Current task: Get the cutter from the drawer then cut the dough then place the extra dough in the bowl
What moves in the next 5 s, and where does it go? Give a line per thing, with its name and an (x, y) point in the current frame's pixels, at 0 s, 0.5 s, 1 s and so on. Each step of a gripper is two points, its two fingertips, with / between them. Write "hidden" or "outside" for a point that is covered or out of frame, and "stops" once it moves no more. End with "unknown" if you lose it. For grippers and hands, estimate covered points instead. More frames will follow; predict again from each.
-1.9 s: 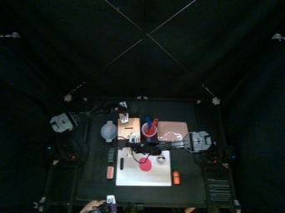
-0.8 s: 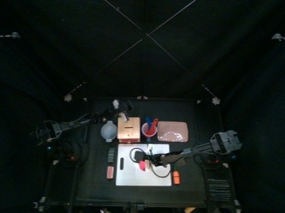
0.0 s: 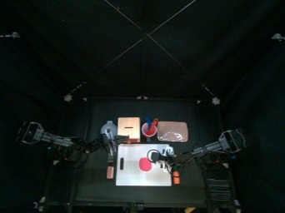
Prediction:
round metal cutter: (161, 159) (160, 159) (149, 162) (146, 164) stops
left gripper: (129, 137)/(129, 138) (127, 137)/(127, 139) (122, 136)/(122, 137) (119, 135)/(119, 136) (120, 135)/(120, 136) (128, 145)/(128, 148) (137, 158)/(137, 162) (141, 160)/(140, 166) (142, 160)/(141, 166) stops
right gripper: (162, 154)/(160, 165) (160, 155)/(160, 162) (149, 159)/(148, 166) (147, 160)/(146, 167) (147, 160)/(145, 168) (149, 156)/(149, 165) (153, 151)/(153, 162) (152, 153)/(152, 164) (150, 156)/(150, 168) (148, 160)/(148, 171) (148, 160)/(148, 171)

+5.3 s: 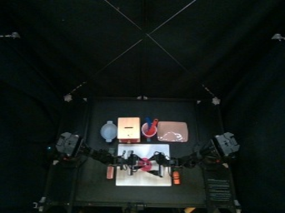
right gripper: (148, 160)/(148, 171) (148, 161)/(148, 169) (147, 164)/(147, 166) stops

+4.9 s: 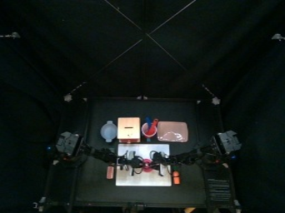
left gripper: (145, 164)/(145, 165) (145, 165)/(145, 166) (145, 165)/(145, 166) (145, 165)/(145, 166) (145, 165)/(144, 166) (145, 165)/(144, 166) (143, 165)/(142, 166) (142, 165)/(141, 167) (142, 164)/(141, 168) (139, 162)/(139, 166) (139, 162)/(138, 165)

